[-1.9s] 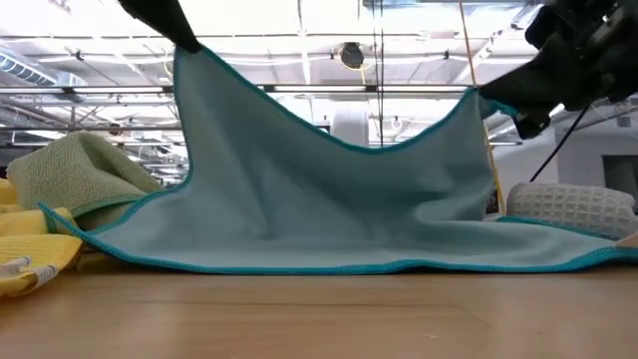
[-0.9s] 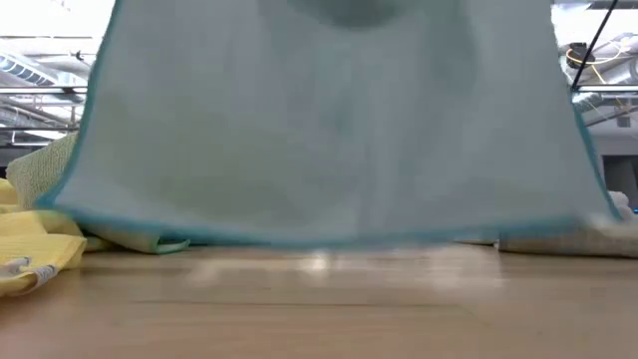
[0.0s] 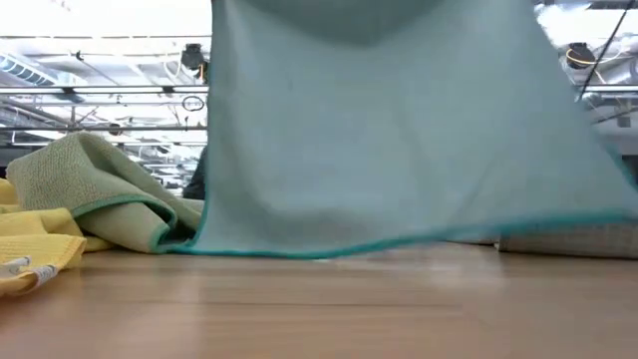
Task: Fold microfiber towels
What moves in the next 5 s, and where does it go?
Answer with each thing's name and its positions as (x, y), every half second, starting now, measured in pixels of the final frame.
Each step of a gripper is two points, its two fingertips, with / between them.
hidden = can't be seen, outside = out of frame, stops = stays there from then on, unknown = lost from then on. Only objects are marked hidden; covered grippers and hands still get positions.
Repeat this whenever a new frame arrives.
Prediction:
blue microfiber towel: (395, 112) (375, 162) (370, 189) (372, 181) (371, 182) (375, 197) (377, 201) (377, 207) (377, 214) (378, 221) (379, 223)
robot's left gripper: outside (230, 53)/(230, 53) (211, 91)/(211, 91) (243, 66)/(243, 66) (249, 84)/(249, 84) (239, 101)/(239, 101) (240, 128)/(240, 128) (240, 123)/(240, 122) (238, 134)/(238, 134) (232, 162)/(232, 162) (233, 162)/(233, 160)
robot's right gripper: outside (487, 48)/(487, 48) (526, 110)/(526, 110) (495, 90)/(495, 90) (494, 87)/(494, 87) (515, 117)/(515, 117) (517, 116)/(517, 116) (531, 143)/(531, 143) (551, 154)/(550, 156) (560, 161)/(557, 167) (580, 164)/(570, 178)

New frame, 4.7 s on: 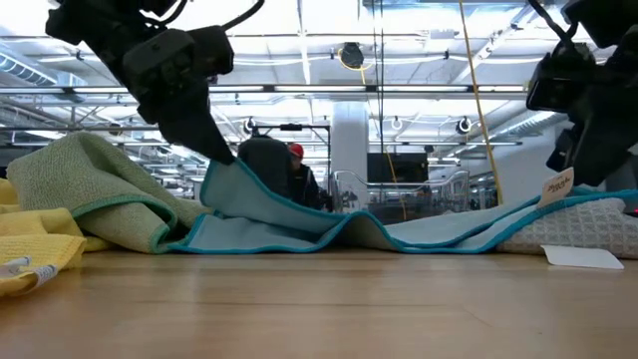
robot's left gripper: (234, 163)/(234, 161) (232, 161)/(232, 160) (224, 159)/(224, 158) (204, 189)/(190, 197) (193, 221)/(178, 234) (201, 217)/(200, 218) (216, 150)/(215, 150) (192, 179)/(182, 180) (233, 169)/(231, 170) (233, 212)/(230, 212) (237, 192)/(237, 192)
robot's right gripper: (575, 166)/(568, 176) (577, 156)/(567, 171) (582, 158)/(572, 170) (565, 158)/(556, 168) (557, 146)/(547, 158) (571, 180)/(562, 190) (556, 154)/(546, 166) (560, 148)/(549, 161) (532, 122)/(522, 135) (488, 125)/(482, 134) (472, 148)/(467, 156)

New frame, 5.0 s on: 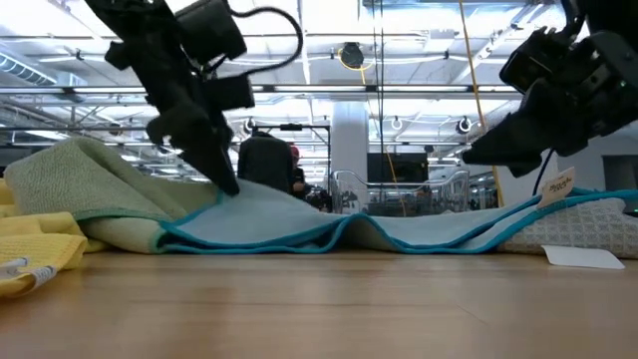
blue microfiber towel: (375, 223) (370, 224) (365, 225) (361, 224) stops
robot's left gripper: (237, 192)/(237, 192) (226, 168)/(226, 168) (227, 169)/(226, 169) (232, 159)/(230, 159) (250, 145)/(250, 144) (251, 144)/(251, 143) (250, 141)/(249, 141) (237, 151)/(234, 149) (193, 166)/(188, 168) (204, 170)/(205, 174) (226, 167)/(224, 169)
robot's right gripper: (472, 148)/(467, 156) (503, 211)/(498, 215) (536, 219)/(533, 220) (480, 149)/(481, 161) (418, 101)/(419, 117) (289, 105)/(296, 116) (267, 118)/(270, 126) (271, 127)/(273, 134) (264, 110)/(268, 120) (271, 129)/(273, 137) (280, 139)/(278, 145)

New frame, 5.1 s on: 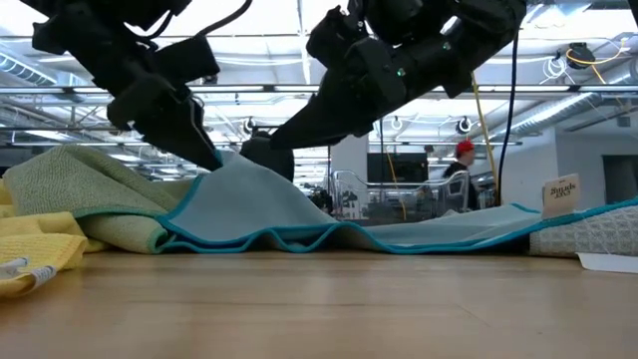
blue microfiber towel: (356, 224) (356, 224) (355, 224) (353, 223) (351, 223) (351, 223) (345, 221) (334, 211) (327, 198) (318, 183) (309, 168)
robot's left gripper: (226, 168)/(222, 170) (228, 166)/(224, 165) (240, 150)/(237, 147) (245, 137)/(240, 134) (258, 116)/(252, 113) (232, 127)/(233, 118) (226, 192)/(227, 172) (222, 202)/(223, 196) (243, 69)/(243, 68) outside outside
robot's right gripper: (280, 139)/(278, 145) (263, 113)/(264, 119) (262, 98)/(258, 107) (245, 132)/(239, 139) (248, 141)/(246, 142) (259, 137)/(259, 137) (259, 134)/(259, 134) (271, 110)/(271, 110) (301, 8)/(301, 8) outside outside

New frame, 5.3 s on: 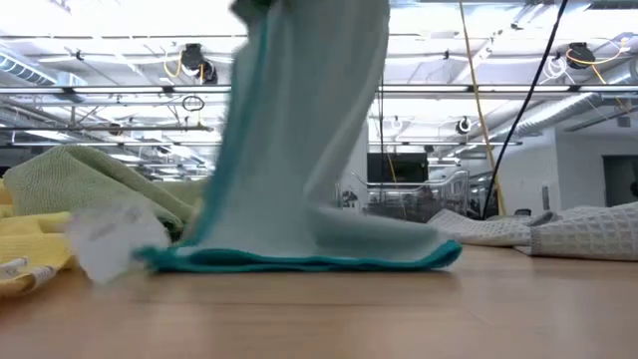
blue microfiber towel: (304, 160) (323, 167) (342, 175) (356, 182) (359, 186) (361, 184) (364, 186) (365, 192) (366, 198) (366, 195) (366, 189)
robot's left gripper: (277, 4)/(277, 3) (278, 62)/(278, 62) (287, 64)/(287, 64) (298, 89)/(298, 89) (305, 115)/(305, 115) (304, 111)/(304, 110) (302, 134)/(302, 134) (302, 140)/(302, 140) (304, 150)/(304, 150) (310, 144)/(310, 145) (316, 140)/(316, 140)
robot's right gripper: outside (368, 9)/(368, 9) (382, 60)/(382, 60) (383, 76)/(383, 76) (391, 94)/(391, 94) (405, 97)/(405, 97) (408, 116)/(408, 117) (413, 159)/(413, 160) (418, 167)/(418, 167) (405, 134)/(405, 134) (406, 124)/(406, 124)

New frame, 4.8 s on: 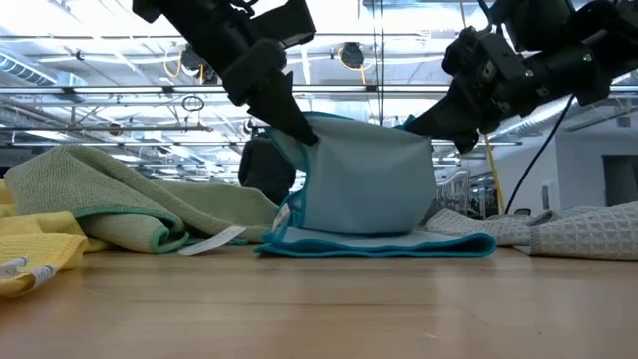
blue microfiber towel: (367, 192) (364, 183) (362, 183) (361, 183) (362, 192) (363, 194) (366, 199) (368, 203) (366, 204) (363, 218) (360, 232)
robot's left gripper: (315, 141)/(315, 141) (319, 109)/(319, 109) (304, 114)/(304, 114) (301, 106)/(301, 106) (304, 135)/(304, 135) (302, 137)/(302, 137) (311, 149)/(311, 148) (310, 161)/(310, 161) (311, 155)/(311, 155) (317, 144)/(314, 137) (332, 118)/(333, 109)
robot's right gripper: (408, 130)/(408, 130) (396, 101)/(396, 102) (401, 108)/(401, 108) (407, 124)/(407, 124) (402, 138)/(402, 138) (412, 146)/(412, 147) (418, 163)/(418, 163) (427, 162)/(427, 162) (442, 165)/(436, 173) (443, 164)/(435, 173) (453, 138)/(444, 148)

